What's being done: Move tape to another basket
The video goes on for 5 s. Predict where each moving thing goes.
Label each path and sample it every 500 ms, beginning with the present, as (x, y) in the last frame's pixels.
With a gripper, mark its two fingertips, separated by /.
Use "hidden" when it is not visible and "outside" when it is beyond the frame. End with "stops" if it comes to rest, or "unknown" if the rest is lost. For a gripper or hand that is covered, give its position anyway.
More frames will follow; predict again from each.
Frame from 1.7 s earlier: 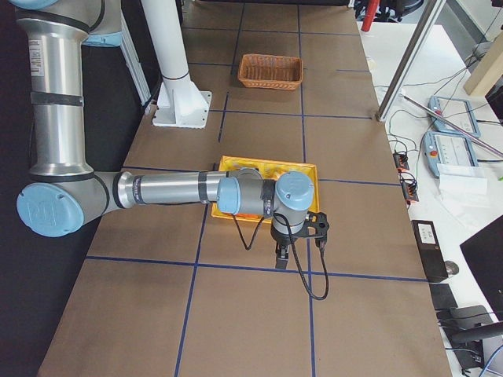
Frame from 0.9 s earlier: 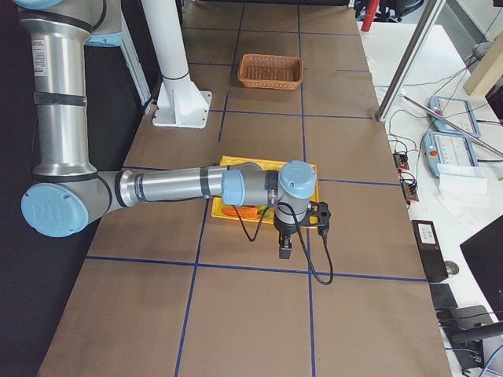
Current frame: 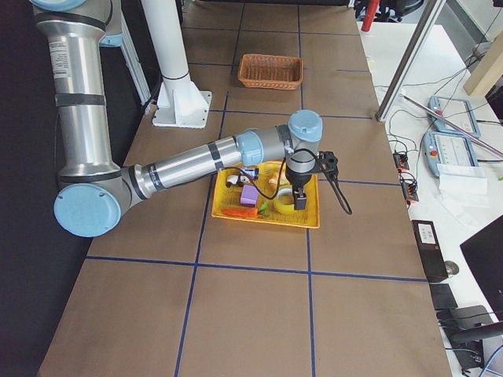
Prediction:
yellow tape roll: (285, 202) (285, 202) (285, 202) (285, 202) (285, 202) (288, 199) (295, 193) (302, 188) (309, 175) (315, 150) (311, 125)
robot's right gripper: (293, 185)/(297, 208) (297, 180)/(302, 200) (294, 195)/(299, 214) (290, 195)/(294, 214) (287, 198)/(292, 215) (288, 206)/(289, 211) (289, 205)/(290, 209) (298, 199)/(299, 203) (309, 176)/(309, 180) (315, 148)/(316, 153) (313, 135)/(313, 139)

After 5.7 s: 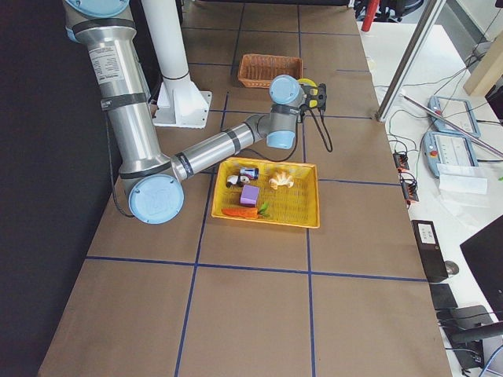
yellow tape roll: (305, 91) (292, 76) (279, 61) (268, 44) (258, 26) (253, 23) stops
robot's left gripper: outside (294, 7)/(290, 4) (290, 20)/(286, 13) (266, 23)/(267, 2) (258, 19)/outside (268, 11)/outside (267, 12)/outside (262, 17)/outside (256, 17)/outside (258, 15)/outside (260, 11)/outside
robot's right gripper: (304, 105)/(304, 110) (288, 79)/(288, 84) (278, 70)/(278, 75) (270, 48)/(271, 52) (260, 32)/(261, 37) (256, 33)/(257, 38) stops

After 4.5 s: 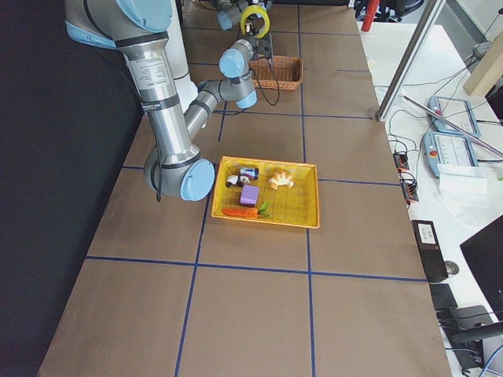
yellow tape roll: (255, 21) (254, 20) (254, 19) (254, 18) (258, 20) (265, 22) (271, 26) (274, 38) (276, 49) (276, 60) (275, 66)
robot's left gripper: (258, 14)/outside (260, 11)/outside (261, 10)/outside (262, 8)/(264, 3) (262, 5)/outside (265, 4)/outside (278, 20)/(280, 15) (281, 39)/(282, 37) (279, 51)/(280, 51) (278, 67)/(278, 68) (276, 72)/(276, 74)
robot's right gripper: (257, 32)/(258, 36) (255, 31)/(256, 36) (254, 28)/(256, 39) (253, 20)/(256, 43) (256, 26)/(259, 49) (267, 38)/(269, 62) (291, 62)/(288, 86) (302, 94)/(301, 116) (298, 126)/(302, 144) (297, 133)/(302, 152) (296, 131)/(301, 150)

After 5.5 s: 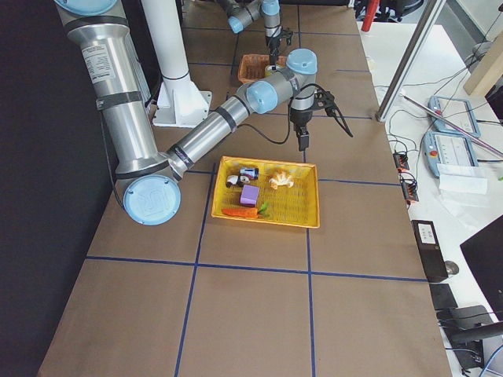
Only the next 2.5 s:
robot's left gripper: (278, 61)/(276, 69) (295, 25)/(289, 34) outside/(294, 4) outside stops
robot's right gripper: (297, 131)/(302, 150) (303, 153)/(312, 173) (296, 211)/(306, 236) (272, 238)/(277, 266) stops

